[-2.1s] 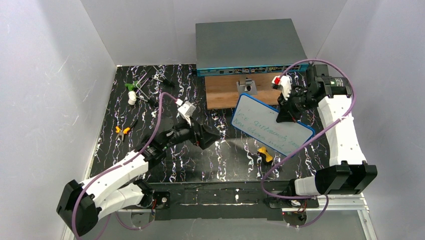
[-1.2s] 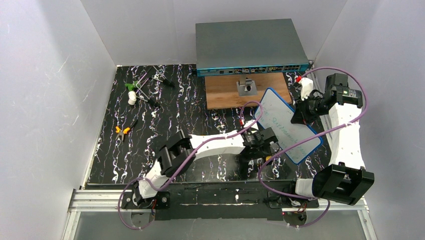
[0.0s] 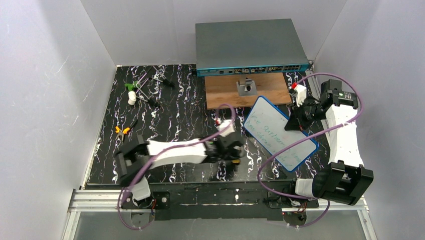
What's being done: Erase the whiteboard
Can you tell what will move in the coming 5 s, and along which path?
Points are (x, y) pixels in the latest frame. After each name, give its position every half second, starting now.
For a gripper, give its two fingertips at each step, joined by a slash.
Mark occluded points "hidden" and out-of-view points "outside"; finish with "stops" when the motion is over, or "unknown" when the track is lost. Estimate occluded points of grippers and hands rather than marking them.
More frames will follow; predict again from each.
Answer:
blue-framed whiteboard: (280, 135) (251, 145) (245, 143) stops
yellow and black eraser: (235, 158) (212, 146) (212, 136) (215, 131) (213, 136) (214, 130) (214, 138) stops
robot's left gripper: (234, 153)/(237, 153) (212, 145)/(214, 147) (210, 136)/(212, 138) (213, 129)/(216, 130) (208, 138)/(211, 139) (211, 128)/(214, 129) (209, 137)/(212, 138) (212, 135)/(214, 136) (212, 136)/(214, 137) (213, 134)/(216, 135) (212, 138)/(215, 139)
robot's right gripper: (285, 128)/(285, 128) (254, 136)/(254, 136) (249, 133)/(249, 133) stops

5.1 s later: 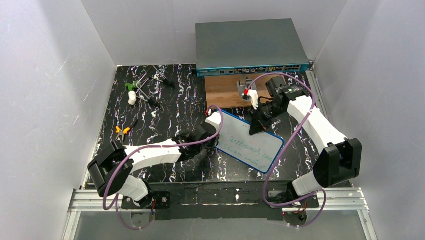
robot's left gripper: (212, 137)/(215, 138) (214, 134)/(216, 135) (211, 133)/(214, 135) (215, 138)/(217, 139) (208, 137)/(211, 138) (207, 127)/(210, 128) (214, 146)/(216, 147) (214, 139)/(217, 140) (217, 140)/(220, 142) (217, 137)/(220, 139) (219, 144)/(221, 146)

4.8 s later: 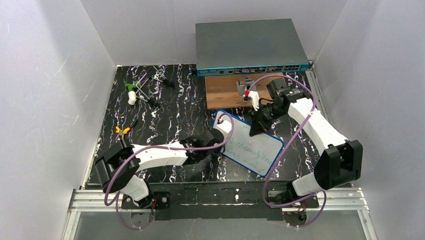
yellow and black eraser: (222, 145) (222, 134) (224, 140) (225, 135) (226, 145) (225, 139) (227, 144) (229, 150) (229, 144) (227, 144) (231, 147)
robot's left gripper: (218, 143)/(220, 145) (218, 136)/(221, 137) (220, 143)/(222, 145) (224, 137)/(227, 139) (220, 147)/(222, 148) (225, 142)/(227, 144) (222, 143)/(225, 145) (219, 141)/(221, 143) (225, 148)/(227, 150) (225, 142)/(227, 144) (223, 145)/(225, 146)

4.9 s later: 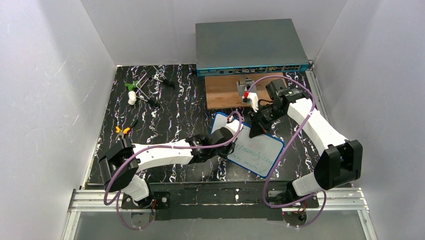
yellow and black eraser: (230, 147) (231, 146) (232, 144) (233, 143) (237, 148) (234, 147) (237, 146) (242, 146) (234, 148) stops

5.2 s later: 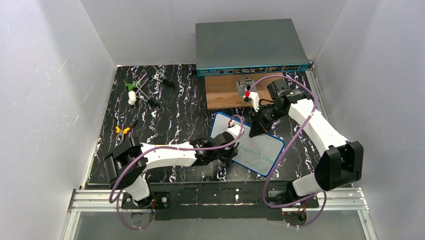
yellow and black eraser: (234, 151) (239, 145) (238, 143) (244, 146) (234, 143) (240, 145) (239, 146) (246, 151) (239, 144) (247, 153) (239, 144)
robot's left gripper: (231, 153)/(233, 155) (235, 147)/(237, 149) (233, 147)/(235, 149) (241, 146)/(244, 148) (229, 147)/(232, 148) (243, 148)/(246, 150) (234, 146)/(236, 148) (241, 152)/(244, 154) (234, 145)/(236, 147) (244, 155)/(246, 157) (234, 144)/(236, 146)

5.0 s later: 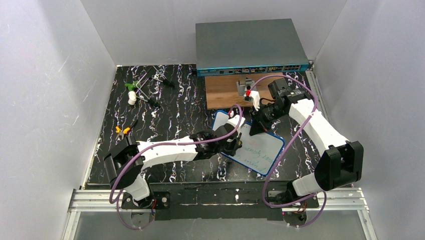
yellow and black eraser: (238, 143) (247, 151) (245, 152) (241, 152) (237, 152) (234, 154) (234, 155) (237, 156) (240, 155) (245, 162) (240, 159)
robot's left gripper: (234, 144)/(236, 146) (244, 153)/(246, 155) (233, 147)/(235, 148) (239, 151)/(242, 153) (244, 152)/(247, 154) (229, 144)/(232, 145) (242, 150)/(244, 152) (233, 145)/(236, 147) (244, 149)/(247, 151) (240, 147)/(243, 148) (245, 152)/(247, 154)

